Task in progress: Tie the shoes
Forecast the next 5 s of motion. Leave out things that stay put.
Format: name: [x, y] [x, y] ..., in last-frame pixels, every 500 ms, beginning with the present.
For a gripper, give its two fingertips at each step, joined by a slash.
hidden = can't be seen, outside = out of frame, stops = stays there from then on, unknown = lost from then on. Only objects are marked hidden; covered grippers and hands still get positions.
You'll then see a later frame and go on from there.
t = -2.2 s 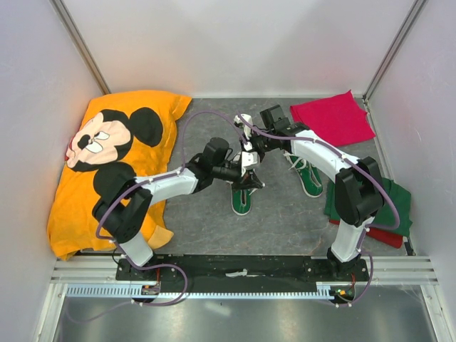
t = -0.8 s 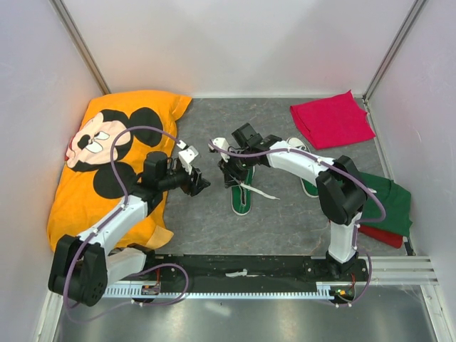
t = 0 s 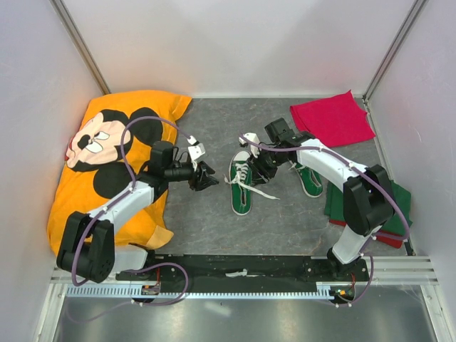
white shoelace: [249, 182] [249, 182] [249, 182] [245, 180] [241, 176] stops
robot's left gripper: [215, 172]/[219, 181] [234, 176]/[237, 188] [235, 178]/[235, 178] [227, 176]/[227, 176] [220, 173]/[223, 182] [230, 173]/[234, 184] [238, 174]/[241, 183] [241, 178]/[241, 178] [239, 173]/[240, 179] [240, 176]/[241, 181] [242, 178]/[242, 179]
robot's right gripper: [252, 184]/[255, 178] [248, 184]/[251, 178] [248, 188]/[252, 183] [252, 190]/[252, 190] [250, 184]/[250, 184] [249, 188]/[249, 188] [247, 186]/[247, 186] [245, 184]/[245, 184] stops

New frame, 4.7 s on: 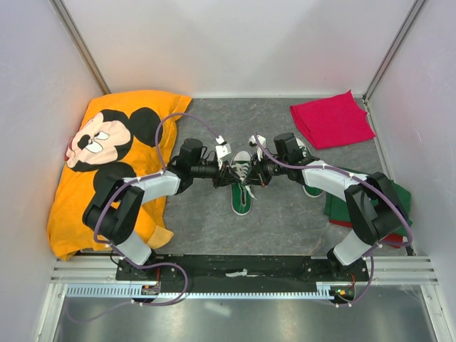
robot's left gripper: [241, 179]/[241, 180] [241, 178]/[241, 178] [240, 178]/[240, 178] [239, 180]/[239, 180] [239, 180]/[239, 180] [239, 181]/[239, 181] [238, 181]/[238, 181] [238, 180]/[238, 180] [228, 176]/[228, 182] [229, 170]/[231, 176] [237, 170]/[240, 178]
robot's right gripper: [243, 183]/[243, 183] [242, 182]/[242, 182] [247, 188]/[249, 180] [244, 184]/[243, 176] [240, 186]/[239, 180] [241, 185]/[239, 175] [239, 183]/[237, 178] [237, 180]/[237, 180] [239, 180]/[239, 180] [240, 177]/[240, 177] [239, 172]/[239, 172]

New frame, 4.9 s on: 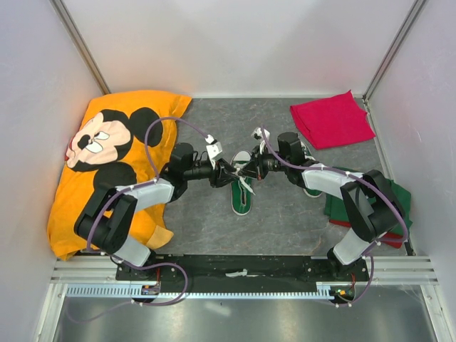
robot's left gripper: [237, 170]/[239, 177] [234, 169]/[239, 176] [239, 173]/[242, 179] [242, 175]/[242, 175] [243, 173]/[243, 174] [240, 176]/[240, 176] stops

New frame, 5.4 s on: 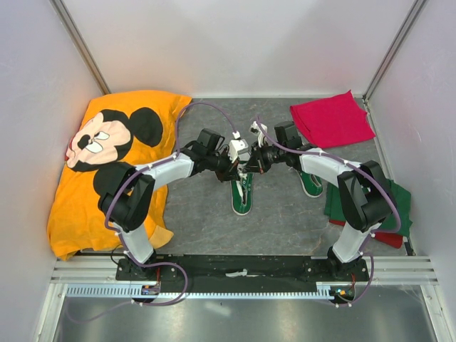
robot's right gripper: [243, 171]/[243, 171] [241, 174]/[242, 174] [241, 174]/[241, 174] [243, 172]/[243, 172] [244, 172]/[244, 172] [244, 173]/[244, 173] [245, 172]/[245, 172] [244, 173]/[244, 173] [243, 173]/[243, 173] [246, 174]/[247, 172] [253, 166]/[255, 164]

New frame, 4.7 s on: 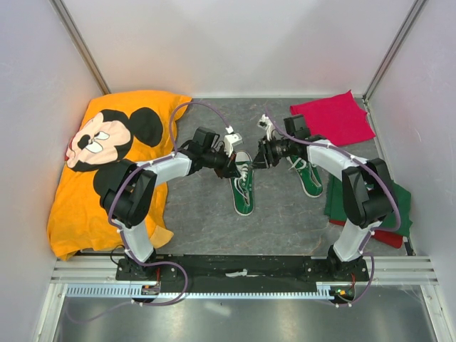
robot's left gripper: [241, 175]/[241, 175] [242, 175]/[242, 175] [242, 175]/[242, 175] [243, 175]/[243, 175] [241, 175]/[242, 177] [229, 171]/[231, 177] [226, 163]/[227, 177] [233, 171]/[233, 171] [226, 176]/[226, 176] [222, 177]/[222, 177] [220, 176]/[220, 176]
robot's right gripper: [250, 168]/[253, 166] [251, 172]/[252, 169] [245, 172]/[247, 169] [244, 172]/[244, 172] [246, 171]/[246, 171] [248, 171]/[248, 171] [247, 171]/[247, 171] [248, 170]/[248, 170] [258, 170]/[258, 170] [265, 175]/[265, 175] [267, 177]/[267, 177]

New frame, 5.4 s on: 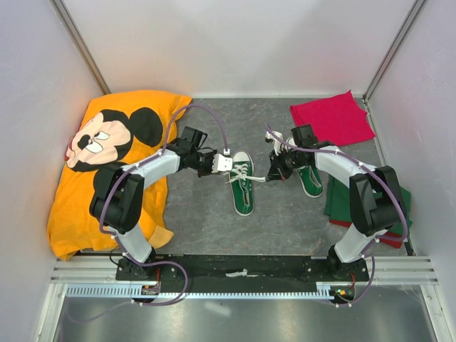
robot's left gripper: [221, 169]/[221, 173] [218, 169]/[218, 177] [231, 179]/[230, 185] [233, 175]/[233, 182] [238, 177]/[238, 179] [226, 181]/[226, 181] [219, 182]/[218, 188] [230, 163]/[229, 176] [238, 175]/[238, 175] [234, 179]/[234, 179] [233, 179]/[233, 179]
robot's right gripper: [266, 179]/[266, 179] [263, 188]/[265, 183] [256, 177]/[257, 173] [251, 180]/[252, 177] [250, 181]/[251, 181] [251, 182]/[251, 182] [251, 180]/[251, 180] [251, 177]/[251, 177] [251, 175]/[251, 175] [258, 176]/[258, 176] [259, 175]/[259, 175]

